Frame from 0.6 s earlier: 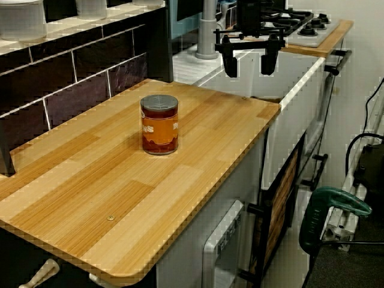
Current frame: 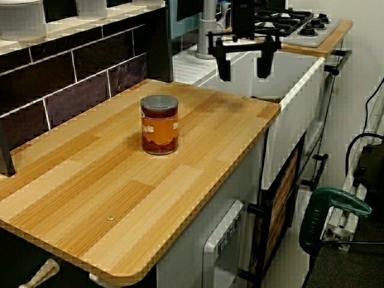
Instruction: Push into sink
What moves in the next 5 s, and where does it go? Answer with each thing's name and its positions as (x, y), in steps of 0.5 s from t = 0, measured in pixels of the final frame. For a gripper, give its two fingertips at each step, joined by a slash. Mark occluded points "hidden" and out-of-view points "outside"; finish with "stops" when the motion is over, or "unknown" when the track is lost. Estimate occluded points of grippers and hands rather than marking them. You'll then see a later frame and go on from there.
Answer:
orange tin can: (160, 125) (160, 125) (160, 125) (160, 125) (166, 120) (181, 108) (196, 96) (208, 87) hidden hidden hidden
black robot gripper: (226, 80)/(263, 77) (186, 89)/(227, 88) (147, 97)/(190, 98) (118, 124)/(160, 125) (111, 137)/(150, 137) (137, 127)/(172, 127) (164, 117)/(194, 116) (190, 107)/(216, 105) (211, 94)/(235, 92) (222, 89)/(245, 87) (226, 88)/(248, 86)

